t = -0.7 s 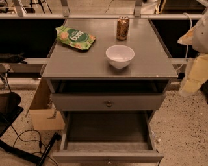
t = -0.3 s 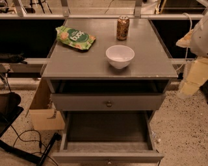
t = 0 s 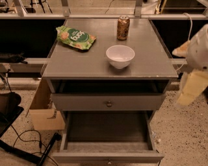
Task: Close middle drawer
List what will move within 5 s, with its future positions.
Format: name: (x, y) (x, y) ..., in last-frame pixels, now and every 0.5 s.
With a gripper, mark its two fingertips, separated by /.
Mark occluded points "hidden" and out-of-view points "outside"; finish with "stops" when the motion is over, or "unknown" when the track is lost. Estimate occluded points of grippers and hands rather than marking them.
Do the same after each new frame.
robot gripper: (173, 53)/(178, 105) (169, 83)/(171, 134) (166, 111)/(162, 161) (160, 127)/(158, 165) (154, 137)/(153, 165) (154, 139)/(153, 165) (152, 143)/(152, 165) (147, 154)/(149, 165) (140, 163)/(142, 165) (133, 165)/(133, 165) (128, 163)/(128, 165)

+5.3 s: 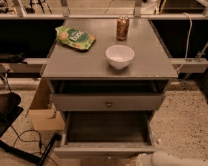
gray drawer with round knob: (108, 136) (108, 132) (108, 129) (108, 124) (108, 121) stops
robot gripper: (126, 162)/(126, 165) (125, 157)/(125, 160) (124, 147)/(124, 149) (123, 141)/(124, 144) (123, 130)/(123, 132) (123, 130)/(123, 132) (123, 130)/(123, 132) (124, 129)/(123, 135) (126, 125)/(121, 145) (126, 125)/(121, 144) (128, 130)/(124, 140)

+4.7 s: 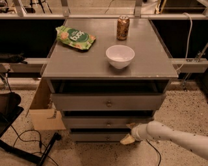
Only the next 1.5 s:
robot gripper: (126, 125)/(121, 142) (128, 132)/(126, 139) (135, 142)/(135, 145) (142, 148)/(142, 152)

